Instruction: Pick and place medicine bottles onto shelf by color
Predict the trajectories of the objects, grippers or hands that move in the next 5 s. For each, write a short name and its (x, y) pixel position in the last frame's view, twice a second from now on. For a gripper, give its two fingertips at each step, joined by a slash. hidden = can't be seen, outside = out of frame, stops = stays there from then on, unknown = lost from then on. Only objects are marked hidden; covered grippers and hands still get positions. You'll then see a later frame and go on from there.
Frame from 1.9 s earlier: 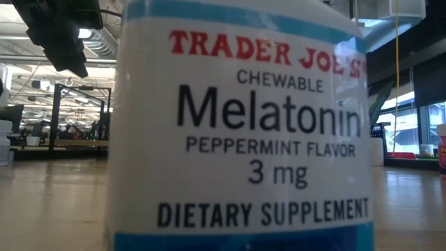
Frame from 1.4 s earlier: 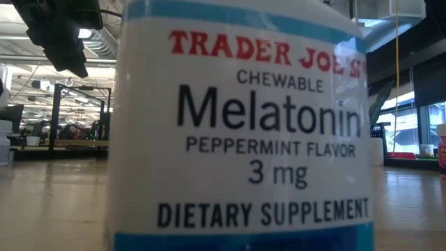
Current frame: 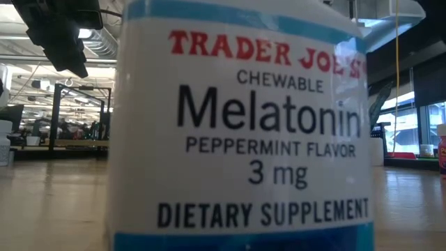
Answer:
robot's right gripper: (167, 83)/(182, 95) (178, 53)/(190, 64) (193, 71)/(203, 79) (184, 66)/(194, 75) (175, 91)/(185, 98) (171, 90)/(179, 93) (174, 103)/(181, 105) (173, 115)/(180, 116) (173, 115)/(180, 116) (173, 115)/(179, 117) (175, 123)/(181, 124)

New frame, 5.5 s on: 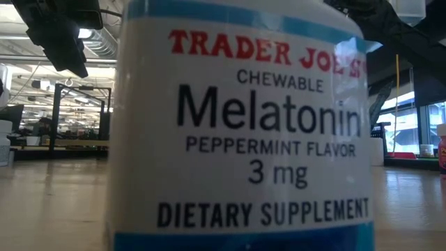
robot's left gripper: (85, 74)/(85, 74) (85, 74)/(85, 74) (85, 74)/(85, 74) (85, 74)/(85, 74) (85, 74)/(85, 74) (85, 74)/(85, 74) (86, 74)/(86, 74) (91, 76)/(91, 76) (94, 76)/(94, 76) stops
robot's right gripper: (174, 123)/(181, 125) (171, 121)/(180, 124) (167, 112)/(177, 116) (175, 89)/(184, 95) (185, 89)/(189, 96) (171, 85)/(172, 87) (169, 101)/(169, 101) (171, 122)/(171, 122) (176, 123)/(176, 123) (183, 124)/(183, 124) (187, 123)/(187, 123)

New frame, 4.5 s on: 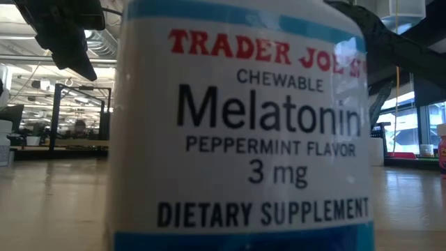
robot's left gripper: (95, 77)/(95, 77) (94, 78)/(94, 78) (93, 79)/(93, 79) (93, 79)/(93, 79) (91, 81)/(91, 81) (74, 92)/(74, 92) (72, 93)/(72, 93) (68, 92)/(68, 92) (58, 80)/(58, 80) (74, 68)/(74, 68) (75, 70)/(75, 70)
robot's right gripper: (183, 124)/(183, 124) (187, 123)/(187, 123) (188, 125)/(188, 125) (192, 125)/(192, 125) (190, 121)/(190, 121) (192, 69)/(192, 69) (227, 42)/(227, 42) (252, 27)/(252, 27) outside outside (313, 26)/(313, 28)

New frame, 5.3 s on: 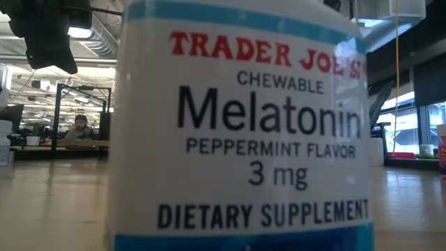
robot's left gripper: (75, 70)/(75, 70) (75, 70)/(75, 70) (76, 70)/(76, 70) (121, 41)/(121, 41) (128, 37)/(128, 37) stops
robot's right gripper: (303, 28)/(304, 31) (288, 32)/(291, 35) (286, 31)/(289, 34) (284, 31)/(287, 34) (282, 29)/(285, 32) (282, 29)/(285, 32) (279, 27)/(282, 30) (271, 45)/(275, 47) (252, 78)/(256, 81) (260, 90)/(266, 92) (265, 93)/(279, 100)

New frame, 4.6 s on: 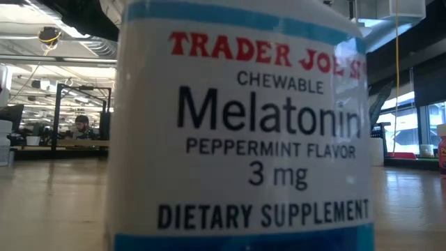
robot's right gripper: (263, 92)/(270, 95) (265, 93)/(281, 101) (269, 96)/(290, 104) (270, 118)/(290, 124) (274, 134)/(291, 138) (275, 134)/(292, 138) (275, 139)/(293, 142) (274, 139)/(291, 142) (274, 145)/(291, 147) (276, 145)/(288, 147) (277, 145)/(285, 147)

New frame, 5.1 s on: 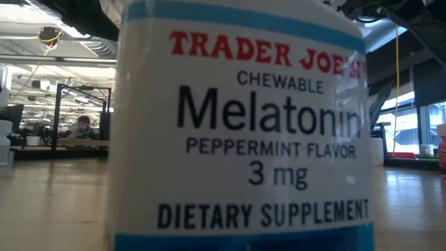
robot's right gripper: (276, 145)/(285, 147) (276, 144)/(284, 147) (279, 145)/(287, 147) (280, 145)/(288, 147) (282, 132)/(289, 134) (272, 82)/(277, 85) (237, 26)/(240, 32) (202, 33)/(205, 39) (189, 80)/(193, 84) (187, 101)/(191, 103) (192, 106)/(196, 108)

